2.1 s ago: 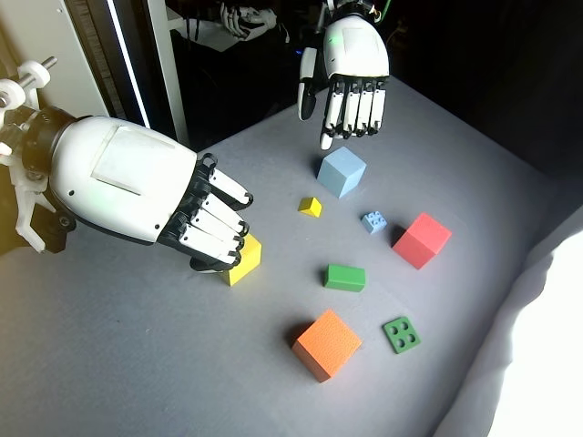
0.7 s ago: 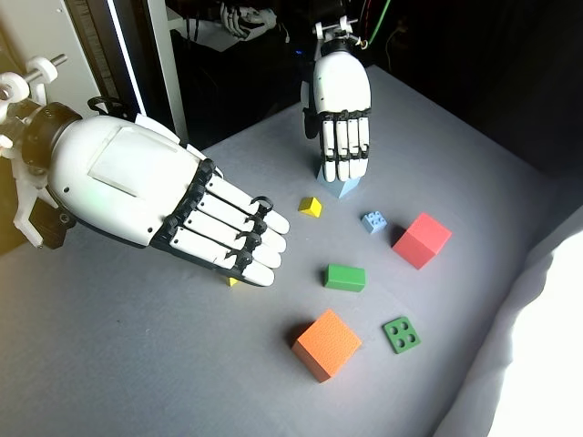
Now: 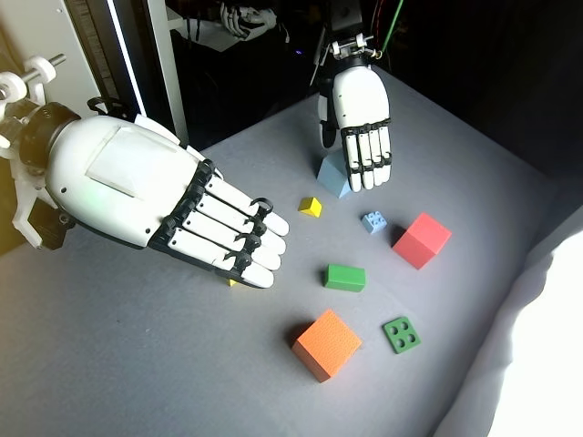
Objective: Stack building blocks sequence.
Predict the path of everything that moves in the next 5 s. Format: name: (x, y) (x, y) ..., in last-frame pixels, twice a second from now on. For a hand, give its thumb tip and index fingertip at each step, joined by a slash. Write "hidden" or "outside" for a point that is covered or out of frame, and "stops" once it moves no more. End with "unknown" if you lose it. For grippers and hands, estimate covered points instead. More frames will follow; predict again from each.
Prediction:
light blue cube: (342, 172) (342, 172) (341, 171) (338, 167) (343, 168) (371, 181) (396, 197) (413, 212) (430, 216) (439, 217) (447, 219)
right robot hand: (328, 146)/(356, 189) (322, 149)/(351, 195) (326, 155)/(349, 195) (326, 154)/(340, 186) (330, 155)/(345, 188) (358, 164)/(378, 203) (381, 179)/(405, 222) (397, 193)/(421, 238) (414, 198)/(440, 240) (420, 199)/(448, 241) (427, 200)/(457, 241)

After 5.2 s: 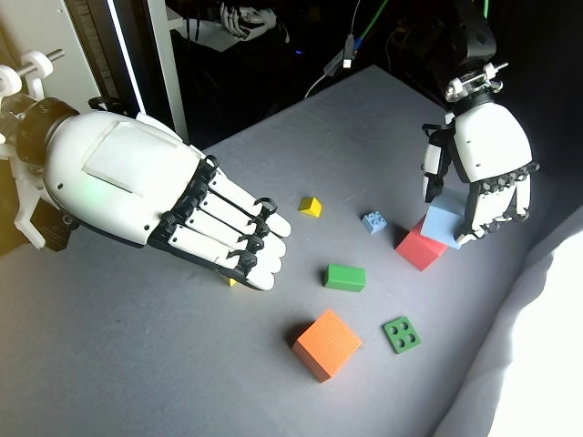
left robot hand: (218, 177)/(289, 231) (217, 177)/(288, 232) (216, 177)/(287, 233) (217, 178)/(286, 234) (215, 182)/(284, 238) (220, 195)/(292, 245) (239, 217)/(302, 256) (238, 224)/(290, 257) (239, 232)/(283, 259) (236, 236)/(278, 259) (240, 239)/(281, 257)
right robot hand: (430, 200)/(460, 241) (427, 204)/(459, 245) (424, 207)/(457, 250) (420, 211)/(457, 256) (412, 215)/(465, 264) (410, 214)/(475, 263) (393, 204)/(454, 254) (350, 187)/(395, 239) (310, 168)/(336, 219) (300, 137)/(310, 182) (294, 112)/(293, 150)

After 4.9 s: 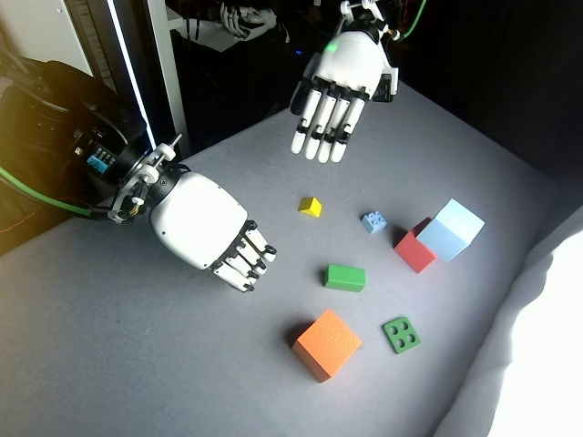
left robot hand: (231, 239)/(271, 258) (274, 241)/(319, 255) (316, 243)/(366, 252) (348, 255)/(398, 264) (350, 284)/(403, 297) (336, 313)/(391, 330) (327, 322)/(382, 342) (328, 301)/(395, 350) (334, 288)/(412, 356) (342, 273)/(432, 357) (333, 251)/(443, 359)
right robot hand: (295, 112)/(295, 151) (291, 110)/(285, 145) (287, 108)/(275, 140) (289, 109)/(275, 139) (291, 109)/(276, 139) (291, 109)/(276, 139) (292, 109)/(277, 139) (294, 111)/(280, 141) (294, 111)/(281, 142) (293, 111)/(279, 142) (289, 110)/(274, 141)

